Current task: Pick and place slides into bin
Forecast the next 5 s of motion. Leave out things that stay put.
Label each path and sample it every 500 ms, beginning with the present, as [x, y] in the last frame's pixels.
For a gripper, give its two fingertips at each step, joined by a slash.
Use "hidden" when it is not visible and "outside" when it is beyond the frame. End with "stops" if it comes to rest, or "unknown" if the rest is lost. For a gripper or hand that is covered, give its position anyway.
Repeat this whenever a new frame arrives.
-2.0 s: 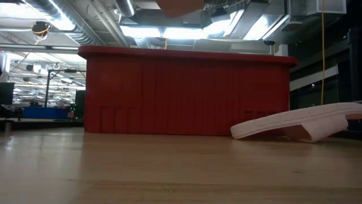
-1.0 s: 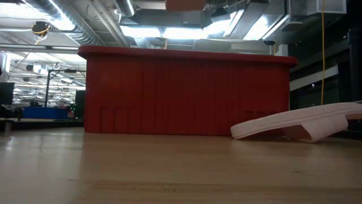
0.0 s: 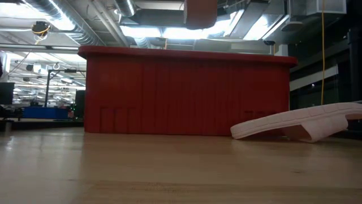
pink slide sandal: [200, 9] [201, 25] [200, 49] [200, 62] hidden hidden hidden hidden hidden hidden hidden
robot's left gripper: outside outside outside [189, 12]/[189, 12] [185, 15]/[185, 15] [182, 18]/[182, 18] [180, 21]/[180, 21] stops
robot's right gripper: [202, 0]/outside [201, 24]/[202, 24] [198, 52]/[198, 51] [195, 63]/[195, 63] [194, 74]/[194, 74] [189, 72]/[189, 72] [187, 89]/[187, 88] [187, 97]/[188, 97] [188, 101]/[188, 101] [187, 106]/[188, 106] [186, 108]/[187, 107]

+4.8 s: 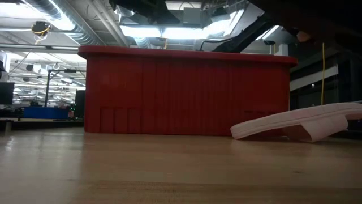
robot's left gripper: [179, 22]/[180, 22] [179, 22]/[180, 22] [179, 22]/[180, 22] [179, 23]/[179, 23] [181, 20]/[181, 20] [194, 7]/[194, 7] outside outside outside outside outside
robot's right gripper: [187, 108]/[187, 107] [187, 109]/[188, 109] [183, 106]/[185, 104] [188, 95]/[189, 93] [196, 67]/[196, 67] [200, 41]/[200, 41] [226, 23]/[226, 23] [254, 11]/[254, 11] [277, 22]/[277, 22] [302, 27]/[302, 27] [310, 26]/[310, 26]

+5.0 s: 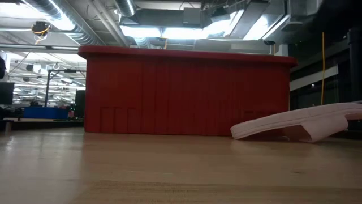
robot's right gripper: [310, 26]/[310, 26] [332, 69]/[332, 69] [328, 82]/[329, 82] [318, 104]/[318, 104] [310, 126]/[313, 126] [313, 126]/[327, 123] [315, 120]/[330, 116] [325, 110]/[341, 105] [334, 102]/[348, 97] [318, 94]/[319, 87] [331, 98]/[331, 91]

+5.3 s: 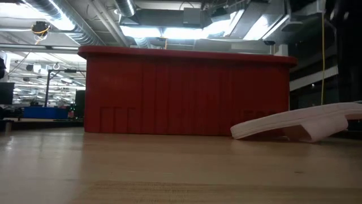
pink slide sandal: [307, 121] [307, 121] [307, 121] [307, 121] [307, 121] [307, 121] [307, 121] [307, 121] [305, 118] [305, 108] [294, 73]
robot's left gripper: outside outside outside outside [182, 0]/[182, 0] [182, 0]/[182, 0] [182, 1]/[182, 1] [182, 1]/[182, 1] [182, 1]/[182, 1] outside outside
robot's right gripper: [349, 69]/[347, 65] outside outside outside outside outside/[360, 98] outside/[351, 102] [359, 120]/[344, 105] [354, 117]/[347, 110] outside/[361, 102] [353, 63]/[350, 61]

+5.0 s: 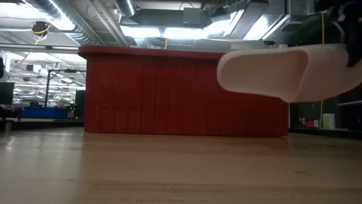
pink slide sandal: [294, 73] [256, 61] [221, 35] [219, 40] [218, 37] [216, 32] [207, 12] [190, 4] [186, 2] [184, 1] hidden
robot's left gripper: outside outside outside [187, 12]/[183, 14] [177, 27]/[173, 31] [177, 27]/[175, 28] [171, 8]/[170, 9] outside outside outside outside
robot's right gripper: [353, 63]/[350, 61] [308, 54]/[307, 53] [268, 33]/[269, 33] [262, 37]/[263, 36] [262, 37]/[263, 36] [258, 33]/[259, 33] outside/[243, 2] outside outside outside outside

